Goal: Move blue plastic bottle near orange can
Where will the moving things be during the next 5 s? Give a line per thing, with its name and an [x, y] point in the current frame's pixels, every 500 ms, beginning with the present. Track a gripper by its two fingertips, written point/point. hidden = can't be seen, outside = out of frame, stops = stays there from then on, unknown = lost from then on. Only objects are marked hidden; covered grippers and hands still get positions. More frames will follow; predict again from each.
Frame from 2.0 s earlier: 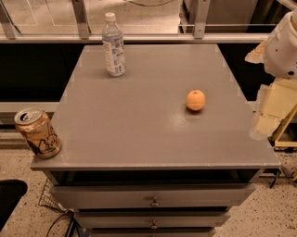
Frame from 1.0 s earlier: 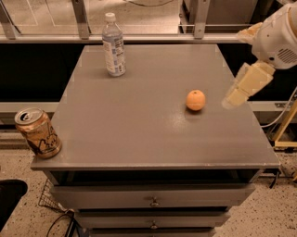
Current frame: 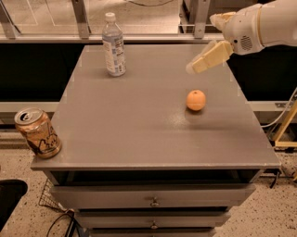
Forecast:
robot gripper with yellow fingers: [189, 69]/[211, 18] [183, 65]/[207, 19] [175, 61]/[199, 17] [162, 56]/[188, 16] [148, 50]/[177, 16] [132, 50]/[163, 20] [118, 51]/[150, 23] [111, 52]/[144, 25] [107, 50]/[139, 25] [103, 48]/[134, 26] [100, 45]/[129, 26]

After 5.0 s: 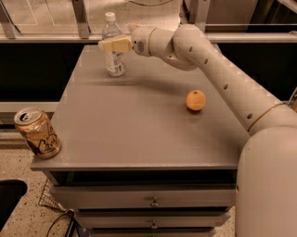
clear plastic bottle with blue label: [114, 47] [114, 46] [114, 45] [115, 41] [115, 37] [117, 33] [119, 29] [111, 45] [102, 65] [95, 85] [92, 103]
robot gripper with yellow fingers: [100, 45]/[129, 26] [102, 41]/[115, 29] [102, 41]/[114, 30] [103, 36]/[115, 25] [104, 32]/[115, 20] [105, 28]/[117, 15] [105, 24]/[118, 10] [95, 42]/[111, 25] [84, 62]/[103, 44] [76, 83]/[95, 62] [72, 100]/[92, 79]

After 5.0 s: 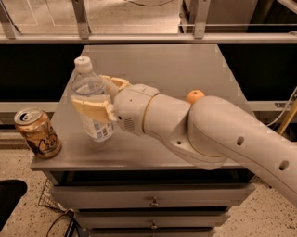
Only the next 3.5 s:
clear plastic bottle with blue label: [92, 103] [90, 110] [89, 113] [87, 114] stops
robot gripper with yellow fingers: [72, 100]/[92, 79] [71, 108]/[90, 86] [69, 112]/[88, 89] [66, 113]/[87, 90] [64, 114]/[86, 90] [67, 121]/[105, 79] [70, 128]/[123, 68] [99, 112]/[148, 52]

